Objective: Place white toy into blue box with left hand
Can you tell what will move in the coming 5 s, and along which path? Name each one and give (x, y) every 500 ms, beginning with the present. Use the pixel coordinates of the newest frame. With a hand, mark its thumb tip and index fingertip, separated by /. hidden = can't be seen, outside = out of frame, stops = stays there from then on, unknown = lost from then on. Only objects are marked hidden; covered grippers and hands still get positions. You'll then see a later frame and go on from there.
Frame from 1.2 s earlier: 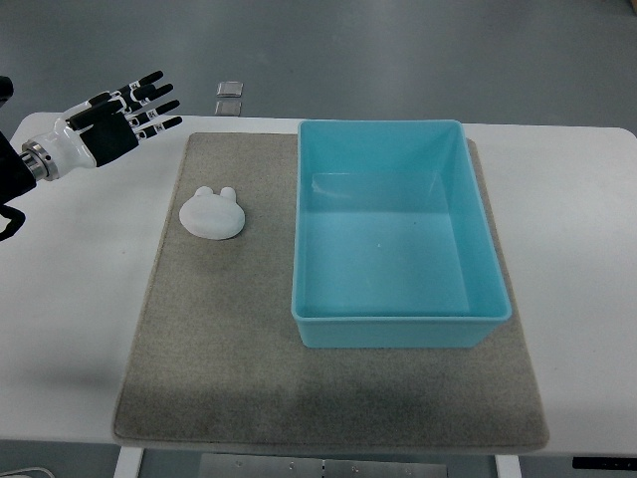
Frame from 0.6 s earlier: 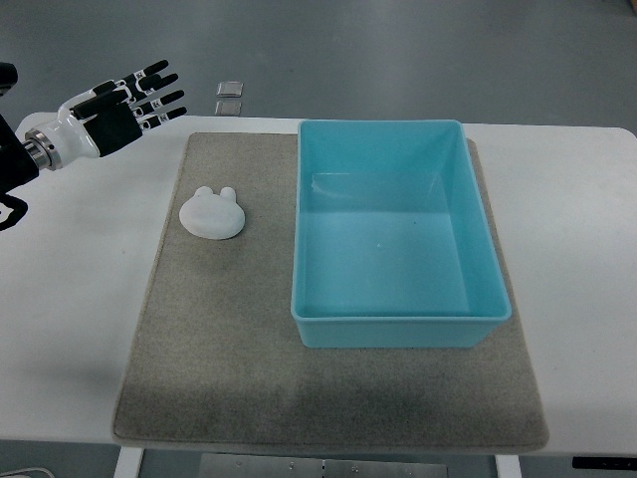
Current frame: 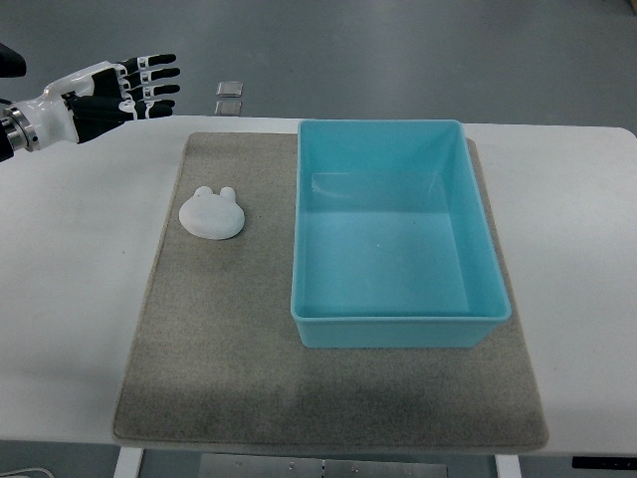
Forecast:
white plush toy with ears: (212, 214) (212, 214) (212, 214) (212, 214) (211, 213) (206, 181) (218, 101) (318, 109) (363, 172) (368, 199) (372, 213)
black and white robot hand: (169, 111)/(175, 58) (190, 182)/(205, 105) (196, 227)/(225, 152) (203, 226)/(223, 168) (211, 225)/(221, 184) (208, 190)/(217, 157) (221, 113)/(232, 79) (319, 122)/(338, 88) (362, 184)/(385, 154) (359, 189)/(382, 146) (350, 169)/(371, 102)

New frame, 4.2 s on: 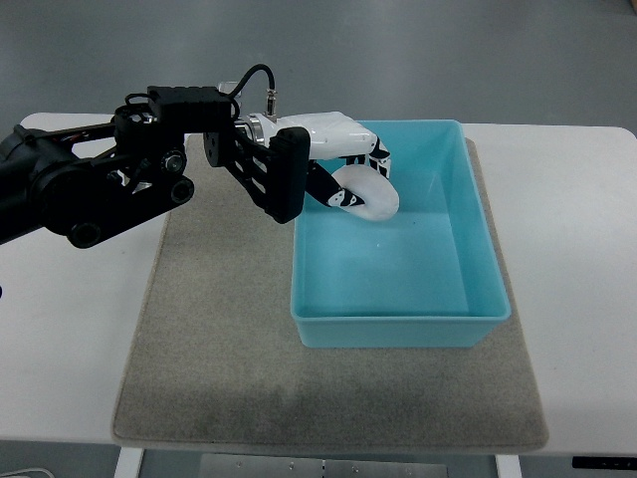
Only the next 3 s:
white plush toy with ears: (365, 190) (369, 205) (373, 219) (377, 233) stops
black and white robot hand: (364, 202)/(388, 173) (356, 182)/(378, 129) (347, 161)/(368, 85) (338, 140)/(357, 41) (265, 110)/(276, 46) (193, 80)/(196, 52) (163, 75)/(168, 58)

